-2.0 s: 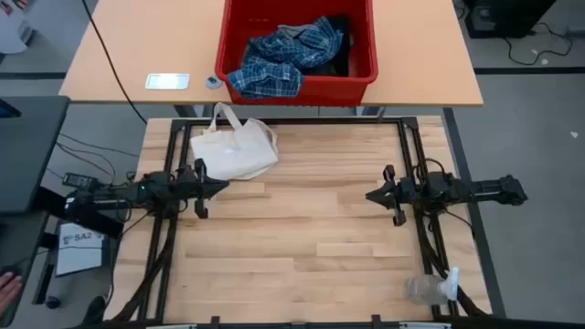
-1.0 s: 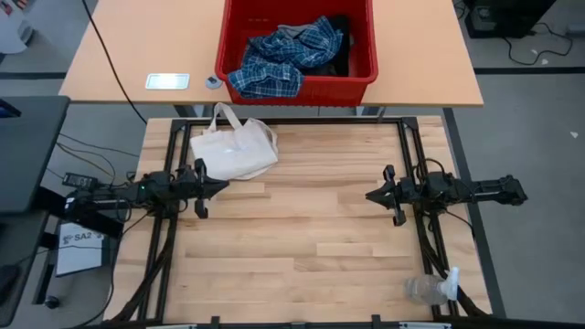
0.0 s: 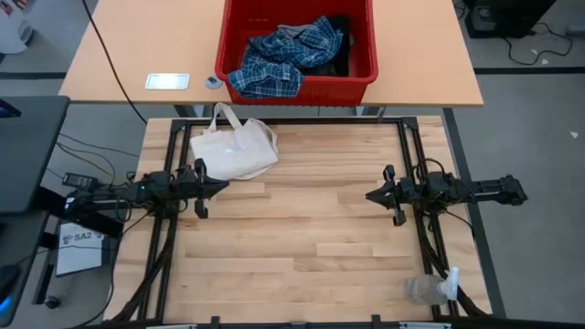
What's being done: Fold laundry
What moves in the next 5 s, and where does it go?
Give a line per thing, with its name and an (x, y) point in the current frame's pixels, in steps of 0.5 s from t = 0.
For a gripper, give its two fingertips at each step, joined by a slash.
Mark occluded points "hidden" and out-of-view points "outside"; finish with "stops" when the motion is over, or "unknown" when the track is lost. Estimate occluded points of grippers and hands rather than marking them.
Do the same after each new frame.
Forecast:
blue plaid shorts: (285, 58) (285, 58) (285, 58) (285, 58) (285, 58) (285, 58) (285, 58) (285, 58) (285, 58) (288, 57) (298, 54)
robot's left gripper: (229, 184)/(229, 185) (224, 166)/(224, 166) (222, 162)/(222, 162) (226, 164)/(227, 166) (234, 153)/(238, 159) (235, 130)/(241, 137) (228, 114)/(235, 120) (214, 111)/(222, 115) (221, 115)/(229, 119) (227, 96)/(234, 103) (263, 88)/(270, 101)
robot's right gripper: (365, 197)/(365, 194) (365, 183)/(365, 181) (368, 169)/(369, 166) (375, 152)/(375, 152) (372, 132)/(372, 133) (323, 120)/(326, 120) (301, 79)/(308, 78) (287, 69)/(296, 68) (282, 73)/(286, 73) (285, 41)/(285, 41) (318, 9)/(318, 8)

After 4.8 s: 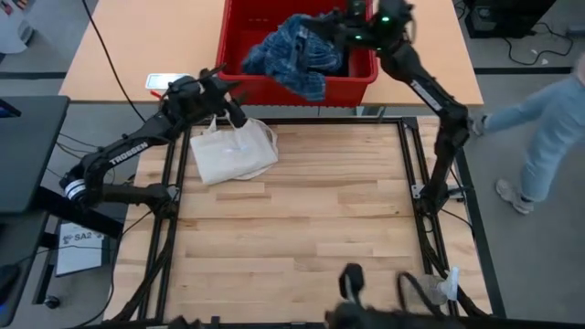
blue plaid shorts: (294, 54) (303, 55) (306, 67) (302, 76) (301, 78) (301, 78) (307, 89) (309, 122) (316, 156) (332, 187) (335, 210)
robot's left gripper: (246, 81)/(254, 92) (272, 89)/(280, 102) (285, 113)/(289, 127) (293, 138)/(298, 155) (316, 144)/(329, 162) (320, 136)/(333, 148) (337, 162)/(337, 162) (284, 200)/(284, 200) (242, 232)/(242, 233) (182, 276)/(181, 278) (140, 295)/(138, 297)
robot's right gripper: (303, 18)/(303, 18) (324, 14)/(324, 14) (328, 20)/(328, 20) (304, 66)/(303, 66) (312, 72)/(312, 72) (312, 84)/(312, 84) (324, 73)/(325, 73) (346, 114)/(347, 114) (377, 182)/(376, 181) (486, 237)/(484, 236) (568, 282)/(565, 280)

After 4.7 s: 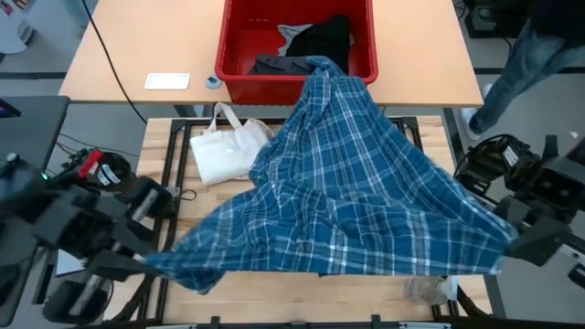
blue plaid shorts: (338, 199) (334, 216) (329, 234) (323, 250) (316, 266) (314, 272) (319, 260) (313, 244) (291, 233) (286, 239) (292, 249)
robot's left gripper: (157, 268)/(156, 270) (147, 327)/outside outside outside outside outside (254, 242)/(255, 243) (251, 205)/(251, 206) (219, 159)/(220, 160) (228, 184)/(228, 185) (243, 220)/(243, 221)
robot's right gripper: (515, 250)/(513, 249) (565, 315)/(562, 313) outside outside outside outside (393, 228)/(393, 227) (382, 178)/(382, 178) (307, 163)/(308, 162) (283, 190)/(284, 189) (289, 235)/(289, 234)

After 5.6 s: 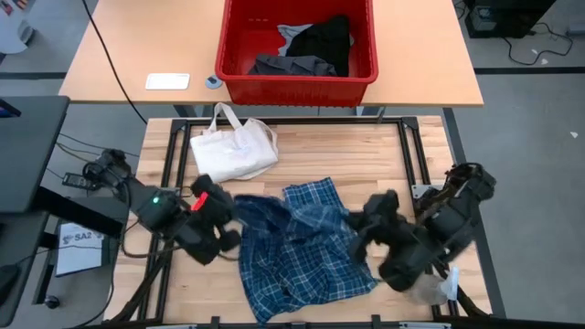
blue plaid shorts: (301, 252) (294, 236) (297, 215) (301, 210) stops
robot's left gripper: (240, 201)/(241, 201) (232, 157)/(233, 158) (235, 127)/(235, 128) (235, 125)/(243, 131) (227, 124)/(240, 130) (241, 173)/(252, 180) (247, 204)/(259, 210) (248, 214)/(258, 218) (248, 211)/(251, 212) (257, 208)/(257, 208) (245, 193)/(245, 193)
robot's right gripper: (340, 209)/(340, 209) (327, 149)/(327, 149) (328, 110)/(328, 109) (340, 118)/(345, 114) (340, 107)/(352, 102) (341, 151)/(351, 148) (344, 194)/(353, 192) (346, 208)/(355, 206) (346, 208)/(354, 206) (342, 208)/(342, 208) (354, 197)/(355, 197)

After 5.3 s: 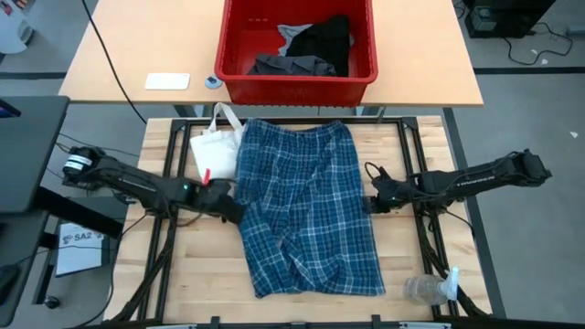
blue plaid shorts: (306, 210) (307, 211) (307, 211) (306, 211) (303, 212) (299, 214) (296, 220) (293, 225) stops
robot's left gripper: (232, 210)/(232, 210) (229, 214)/(231, 215) (226, 220)/(233, 226) (234, 244)/(239, 252) (255, 270)/(260, 276) (253, 271)/(258, 277) (231, 275)/(236, 280) (236, 269)/(242, 274) (236, 268)/(242, 272) (250, 229)/(255, 232) (247, 149)/(255, 151)
robot's right gripper: (365, 211)/(365, 211) (360, 207)/(363, 207) (365, 204)/(370, 203) (336, 241)/(341, 240) (344, 273)/(348, 269) (317, 264)/(320, 260) (347, 275)/(349, 268) (361, 280)/(363, 274) (336, 250)/(339, 243) (316, 206)/(320, 201) (318, 171)/(323, 168)

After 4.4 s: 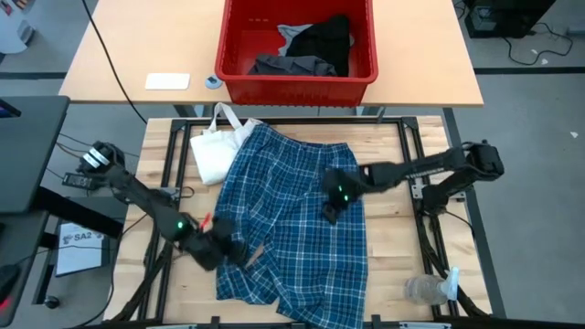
robot's left gripper: (247, 245)/(252, 248) (250, 167)/(258, 170) (253, 129)/(260, 130) (250, 133)/(258, 135) (263, 123)/(264, 123) (286, 124)/(287, 124) (293, 142)/(293, 142) (298, 147)/(298, 147) (275, 155)/(279, 162) (239, 199)/(249, 207) (226, 241)/(237, 248)
robot's right gripper: (318, 215)/(322, 209) (316, 175)/(322, 172) (324, 147)/(329, 145) (329, 134)/(334, 133) (323, 139)/(327, 138) (305, 121)/(309, 114) (299, 144)/(298, 131) (300, 146)/(300, 139) (305, 139)/(305, 138) (316, 127)/(316, 127) (320, 126)/(321, 126)

